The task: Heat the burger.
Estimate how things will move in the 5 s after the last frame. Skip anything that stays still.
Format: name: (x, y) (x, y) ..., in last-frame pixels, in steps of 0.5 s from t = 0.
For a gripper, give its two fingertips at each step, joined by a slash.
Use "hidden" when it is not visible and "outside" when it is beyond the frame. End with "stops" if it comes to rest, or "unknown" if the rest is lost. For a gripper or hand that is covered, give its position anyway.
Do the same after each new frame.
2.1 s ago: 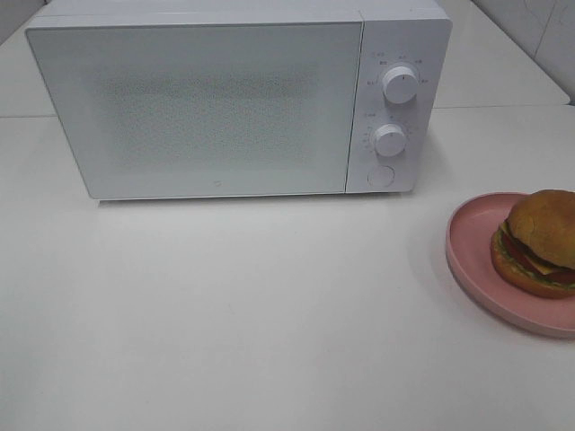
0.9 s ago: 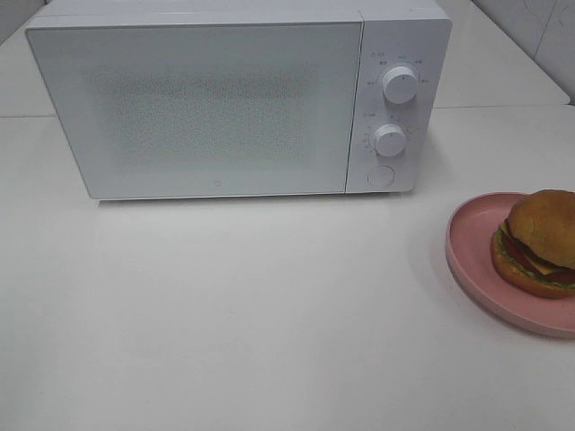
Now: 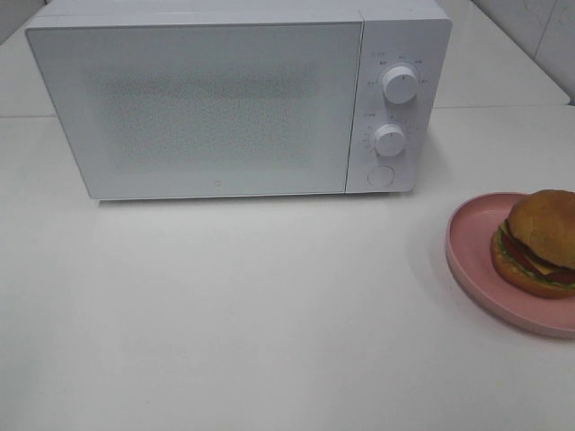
black robot gripper: outside outside outside outside outside outside outside (441, 136)/(445, 134) (379, 148)/(382, 150) (355, 135)/(357, 138) (359, 167)/(360, 171)

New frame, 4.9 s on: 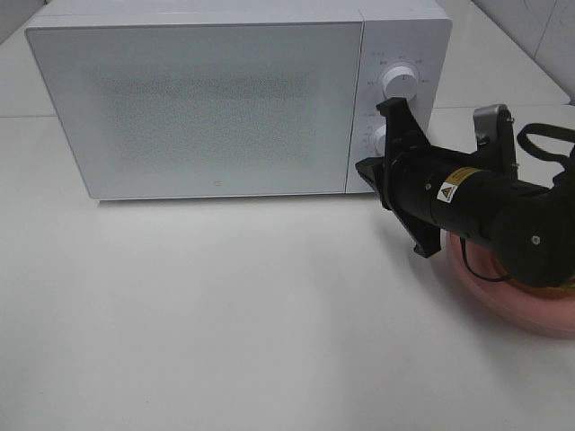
white microwave door: (205, 111) (205, 111) (205, 111) (205, 111) (205, 111) (205, 111) (205, 111) (205, 111) (205, 111) (197, 134) (157, 179)
black robot gripper: (356, 164)/(358, 168) (376, 188)/(377, 191) (376, 169)/(377, 173) stops

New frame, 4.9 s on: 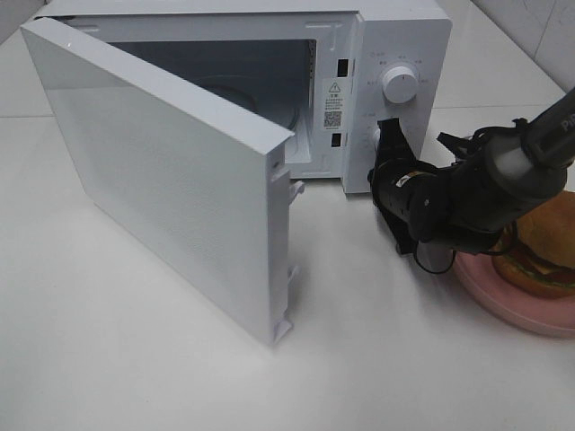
white microwave door: (166, 172) (122, 203) (111, 208) stops
black robot gripper: (374, 172)/(375, 177) (385, 158)/(386, 163) (344, 146)/(346, 150) (319, 158)/(322, 155) (324, 180)/(327, 176) (365, 191)/(370, 187) (401, 231)/(440, 220) (395, 270)/(464, 249) (402, 258)/(468, 234) (413, 273)/(475, 252) (424, 289)/(477, 270)

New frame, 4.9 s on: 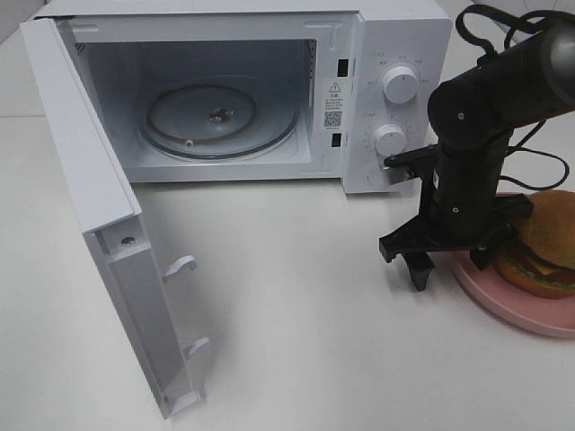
pink plate: (535, 264) (535, 264) (532, 254) (519, 254) (493, 255) (470, 245) (449, 251) (428, 257) (398, 246) (362, 229) (327, 219)
burger: (544, 243) (544, 243) (540, 230) (529, 228) (506, 228) (481, 218) (455, 221) (429, 224) (396, 213) (357, 196) (319, 188)
black robot gripper: (420, 290)/(480, 268) (441, 286)/(467, 274) (452, 281)/(469, 269) (455, 293)/(464, 281) (446, 309)/(453, 297) (446, 303)/(451, 292) (454, 312)/(458, 300) (462, 321)/(466, 308) (446, 308)/(450, 295) (423, 287)/(427, 275) (399, 273)/(402, 261)

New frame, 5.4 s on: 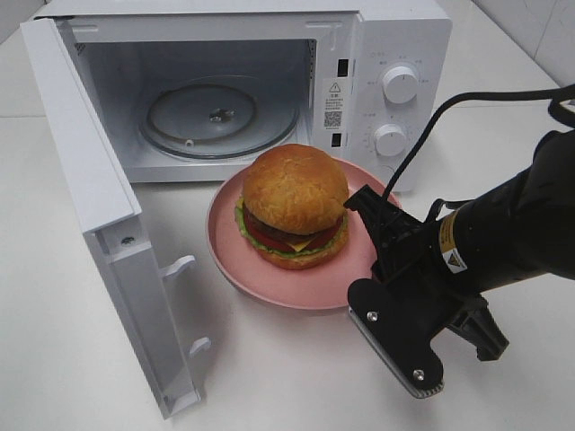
pink plate: (304, 232) (287, 218) (266, 193) (246, 171) (226, 155) (212, 140) (215, 130) (226, 126) (231, 127) stops
burger: (293, 207) (275, 193) (256, 168) (237, 145) (220, 128) (208, 114) (214, 105) (226, 102) (230, 103) stops
black robot gripper: (376, 279)/(379, 268) (348, 260)/(352, 249) (321, 233)/(325, 222) (292, 209)/(295, 199) (264, 192)/(266, 182) (246, 176)/(248, 166) (237, 165)/(240, 156) (234, 160)/(236, 151) (230, 170)/(251, 149) (225, 183)/(269, 147) (230, 196)/(278, 159)

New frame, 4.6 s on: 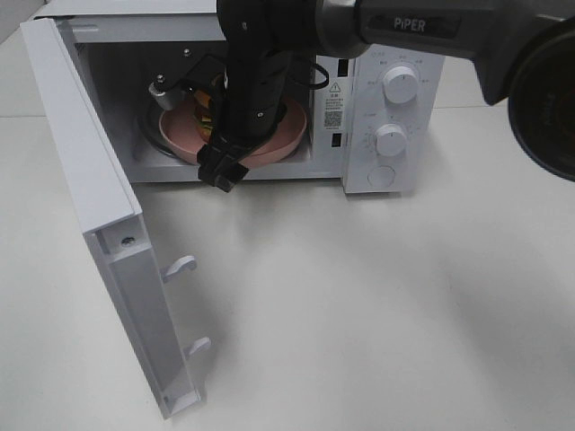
black robot gripper: (225, 186)/(272, 146) (231, 198)/(279, 163) (240, 213)/(293, 181) (235, 159)/(295, 131) (287, 129)/(350, 100) (430, 121)/(504, 97) outside outside outside outside outside

